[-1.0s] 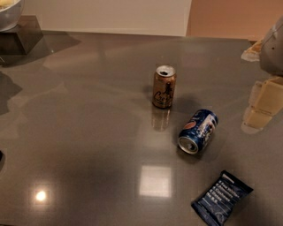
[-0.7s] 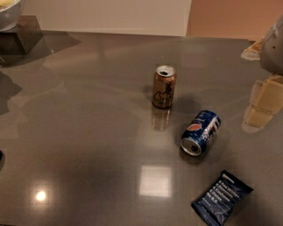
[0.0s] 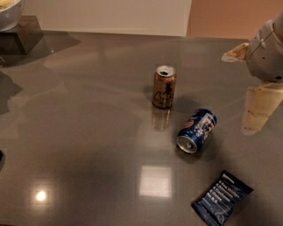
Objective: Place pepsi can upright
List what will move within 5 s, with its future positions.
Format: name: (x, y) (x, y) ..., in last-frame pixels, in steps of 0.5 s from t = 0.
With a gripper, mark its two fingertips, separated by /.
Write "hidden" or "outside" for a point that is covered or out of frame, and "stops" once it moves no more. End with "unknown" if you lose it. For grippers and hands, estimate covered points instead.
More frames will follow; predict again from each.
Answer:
blue Pepsi can: (197, 131) (199, 132) (200, 132) (198, 131) (197, 131) (198, 131) (198, 132) (198, 131) (199, 127) (205, 115) (210, 101)
robot gripper: (222, 59)/(247, 133) (201, 74)/(240, 143) (183, 90)/(236, 151) (174, 103)/(234, 157) (170, 111)/(233, 160) (168, 117)/(232, 161) (169, 120)/(226, 159) (174, 122)/(218, 154) (182, 121)/(208, 144) (188, 107)/(211, 132) (197, 90)/(211, 117)

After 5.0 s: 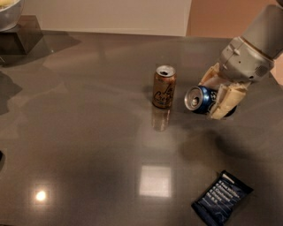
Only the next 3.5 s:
blue Pepsi can: (210, 101) (209, 98) (207, 100) (208, 105) (214, 109) (218, 111) (218, 113) (217, 115)
robot gripper: (197, 90)/(211, 117) (200, 86)/(204, 112) (201, 89)/(199, 113) (203, 93)/(199, 116) (209, 96)/(205, 119) (213, 99)/(209, 121) (214, 100)/(209, 121) (217, 94)/(218, 139)

